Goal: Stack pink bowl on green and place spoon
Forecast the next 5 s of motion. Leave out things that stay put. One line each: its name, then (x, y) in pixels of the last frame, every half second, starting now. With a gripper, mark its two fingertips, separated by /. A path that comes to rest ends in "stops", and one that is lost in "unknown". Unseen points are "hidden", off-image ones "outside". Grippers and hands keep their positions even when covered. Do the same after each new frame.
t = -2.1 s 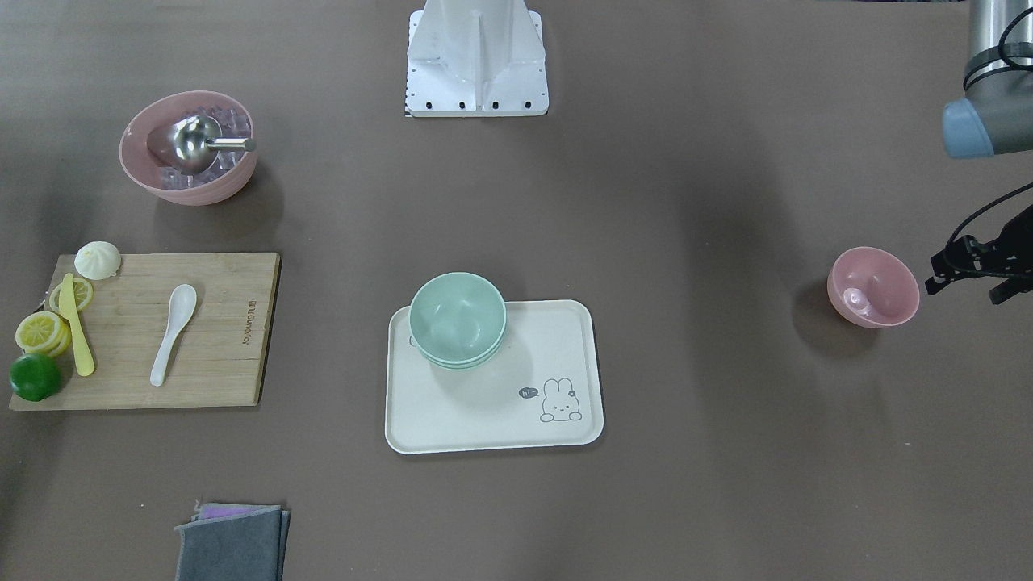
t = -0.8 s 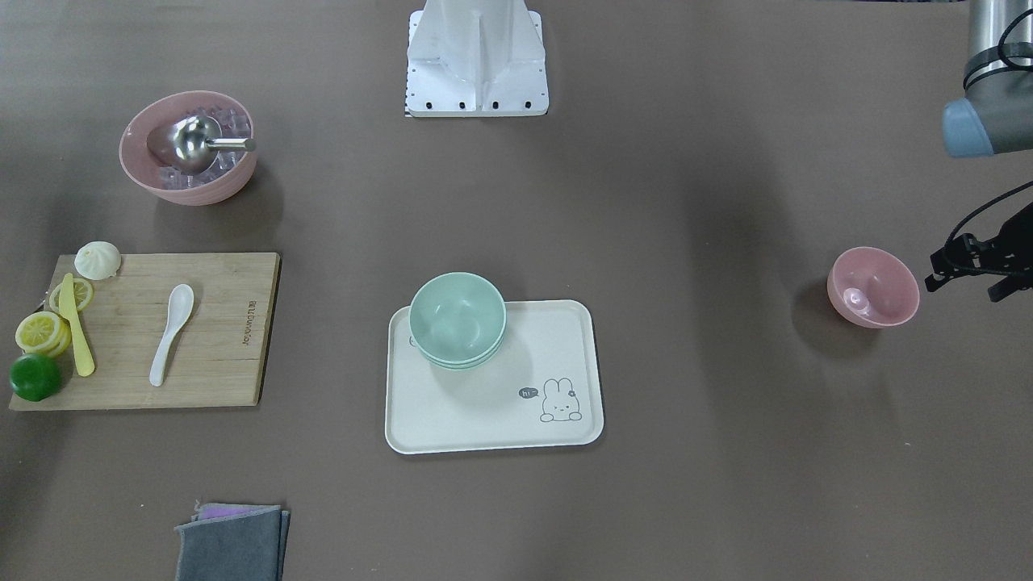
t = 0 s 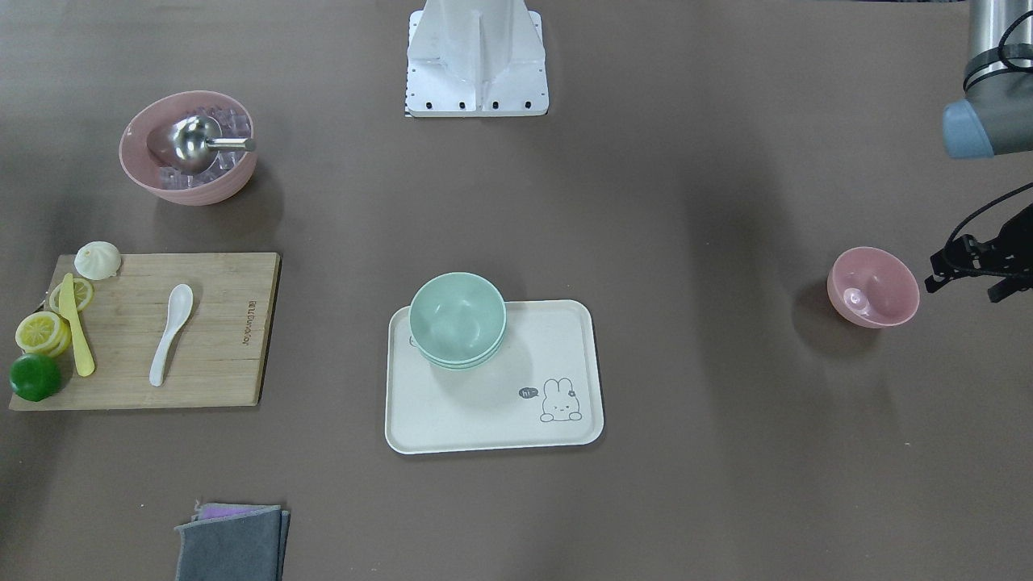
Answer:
white soup spoon: (174, 329) (174, 329) (174, 329) (174, 329) (172, 329) (171, 329) (170, 329) (172, 326) (180, 327) (205, 334) (227, 341)
robot's left gripper: (990, 297)/(931, 286) (990, 298)/(931, 288) (989, 302)/(930, 292) (989, 303)/(930, 293) (989, 304)/(930, 294) (990, 310)/(932, 302) (990, 311)/(931, 303) (985, 313)/(927, 308) (984, 323)/(925, 319) (968, 325)/(913, 322) (932, 315)/(885, 310)
robot's right gripper: outside outside (79, 317)/(12, 320) (159, 336)/(101, 332) (181, 347)/(137, 342) (182, 346)/(149, 343) (176, 346)/(159, 343) (174, 343)/(163, 342) (175, 342)/(165, 340) (197, 357)/(186, 355) (229, 361)/(219, 359)

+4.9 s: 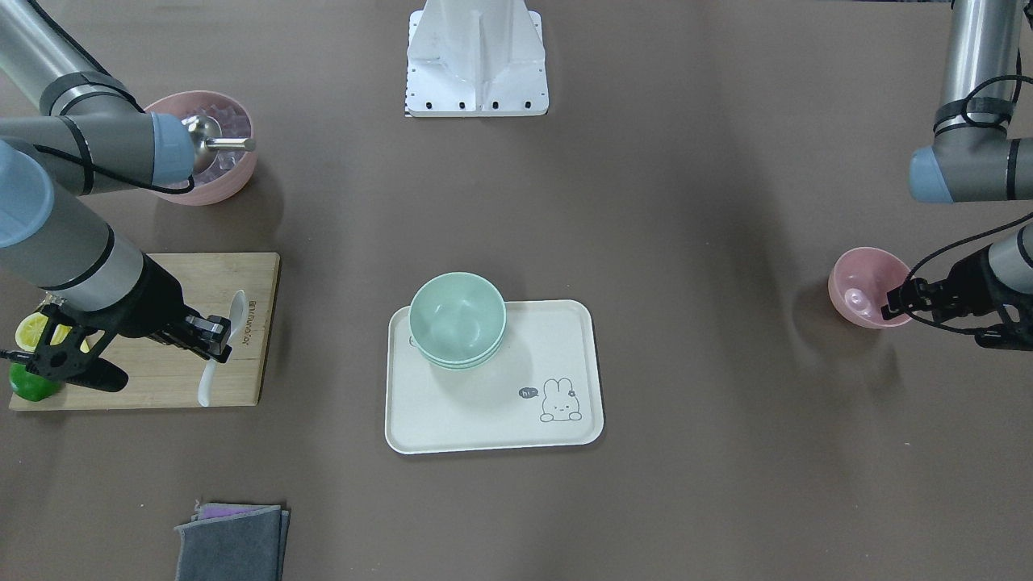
small pink bowl: (873, 287) (873, 287) (841, 303) (806, 321) (672, 318) (536, 315) (460, 312) (444, 310) stops
white soup spoon: (226, 341) (232, 341) (233, 341) (234, 341) (230, 335) (225, 329) (224, 326) (229, 326) (253, 329) (287, 331) (360, 334)
robot's left gripper: (936, 317)/(888, 313) (930, 305)/(886, 301) (920, 303)/(897, 301) (846, 321)/(844, 320) (639, 319)/(637, 319) (545, 316)/(543, 316) (509, 303)/(507, 303) (499, 308)/(497, 308) (527, 313)/(485, 309) (682, 312)/(626, 300) (729, 309)/(674, 296)
robot's right gripper: (228, 362)/(217, 359) (235, 361)/(225, 359) (240, 361)/(229, 359) (236, 361)/(225, 359) (222, 349)/(211, 347) (221, 347)/(210, 345) (227, 347)/(216, 345) (229, 346)/(219, 344) (255, 349)/(244, 347) (361, 361)/(351, 359) (445, 377)/(428, 371)

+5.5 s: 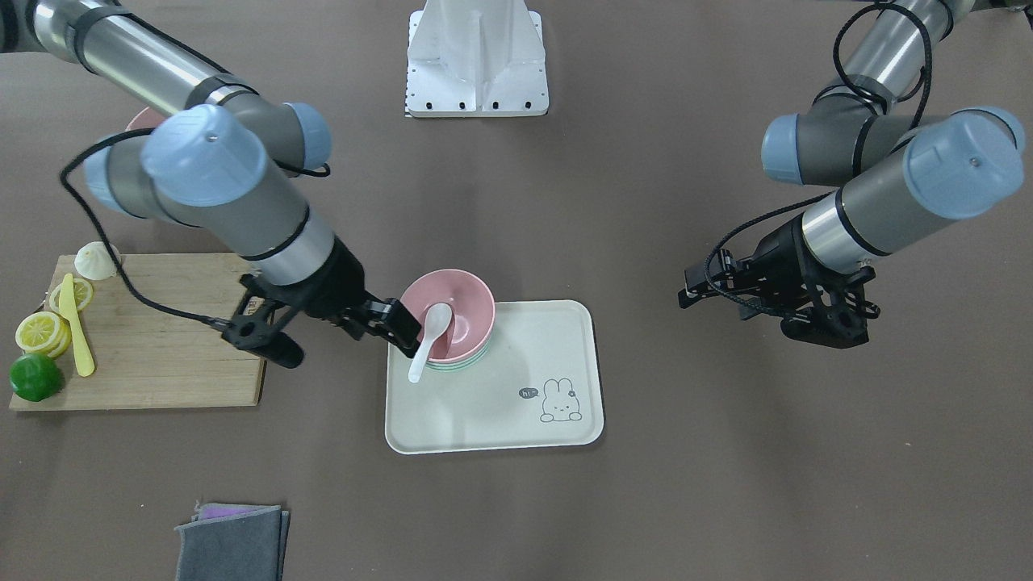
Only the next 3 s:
robot's left gripper: (740, 311)/(685, 299) (785, 315)/(730, 305) (929, 315)/(871, 300) outside/(981, 268) outside outside outside
robot's right gripper: (392, 357)/(338, 339) (230, 365)/(179, 349) (33, 354)/outside outside outside stops

